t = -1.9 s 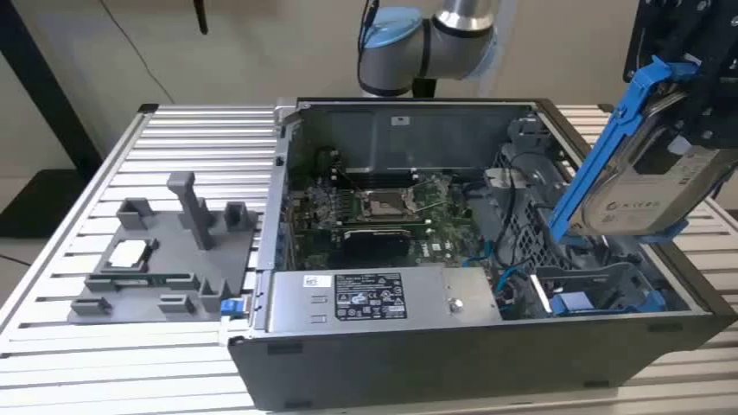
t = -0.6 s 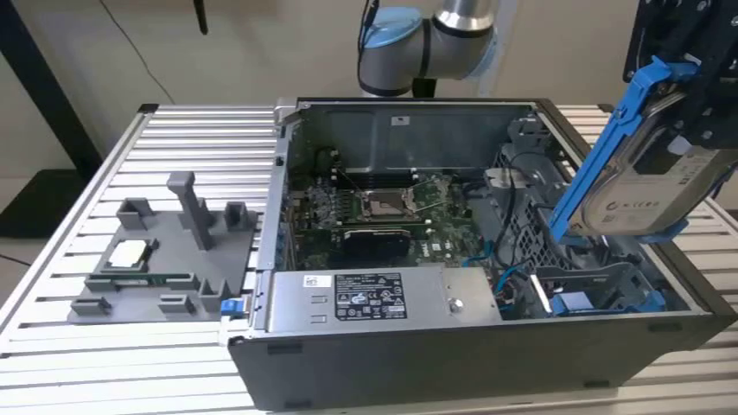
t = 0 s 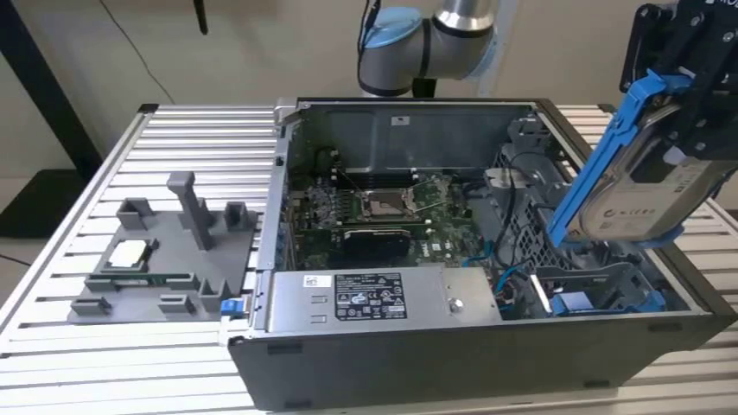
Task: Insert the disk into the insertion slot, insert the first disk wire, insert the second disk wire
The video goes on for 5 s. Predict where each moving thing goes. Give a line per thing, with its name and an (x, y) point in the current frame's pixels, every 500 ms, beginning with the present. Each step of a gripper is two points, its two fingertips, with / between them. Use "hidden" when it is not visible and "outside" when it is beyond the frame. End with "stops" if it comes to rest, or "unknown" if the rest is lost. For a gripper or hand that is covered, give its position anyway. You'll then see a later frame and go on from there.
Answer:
hard disk in blue caddy: (652, 172) (647, 182) (643, 191) (638, 201) (634, 209) (629, 217) (625, 225) (622, 230) (621, 233) (615, 244) (608, 256)
gripper: (624, 160)/(642, 179) (624, 169)/(642, 188) (620, 178)/(637, 197) (615, 186)/(632, 205) (614, 193)/(629, 213) (613, 201)/(628, 220) (608, 208)/(623, 228) (605, 215)/(619, 234) (604, 218)/(618, 237) (600, 224)/(614, 243) (596, 230)/(609, 250)

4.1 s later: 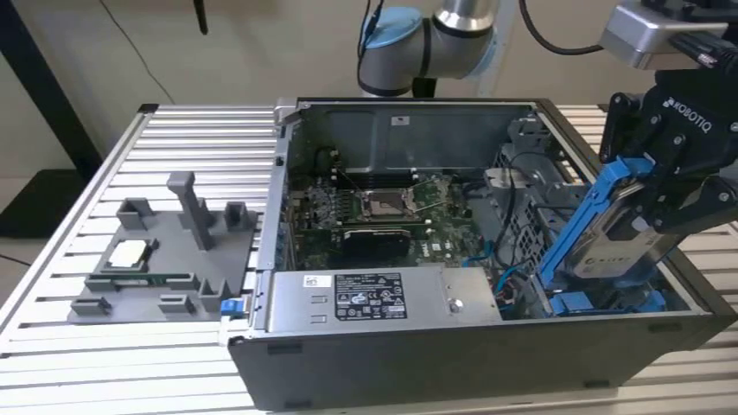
hard disk in blue caddy: (620, 234) (613, 246) (607, 259) (600, 271) (593, 284) (588, 294) (586, 300) stops
gripper: (603, 219)/(617, 238) (600, 225)/(613, 244) (595, 232)/(608, 251) (592, 237)/(604, 256) (590, 234)/(607, 260) (592, 229)/(609, 255) (585, 219)/(601, 244) (582, 208)/(597, 233) (588, 204)/(603, 229) stops

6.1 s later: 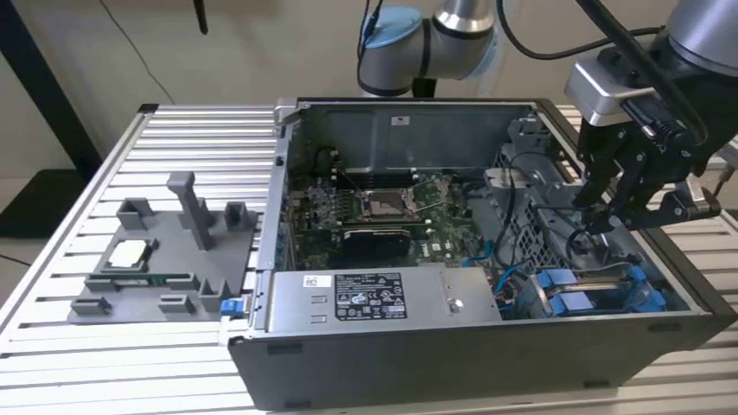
black disk wire: (564, 207) (564, 209) (564, 209) (564, 210) (565, 212) (566, 217) (568, 221) stops
gripper: (584, 206)/(600, 229) (590, 213)/(595, 221) (591, 215)/(596, 222) (591, 215)/(596, 222) (591, 220)/(597, 228) (594, 228)/(600, 235) (600, 236)/(606, 244) (605, 243)/(612, 250) (606, 244)/(613, 251) (610, 251)/(618, 258) (612, 257)/(620, 264)

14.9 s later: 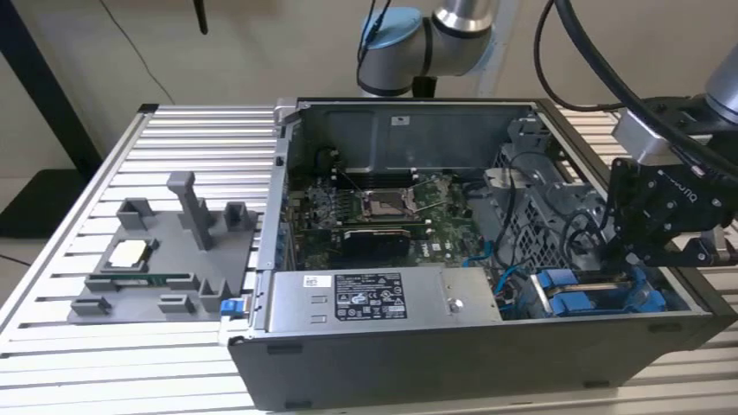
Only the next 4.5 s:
gripper: (611, 261)/(616, 268) (611, 262)/(616, 269) (611, 262)/(616, 270) (609, 264)/(614, 271) (607, 266)/(613, 274) (609, 260)/(617, 273) (615, 251)/(624, 264) (624, 239)/(634, 253) (628, 233)/(638, 247) (629, 233)/(639, 246)

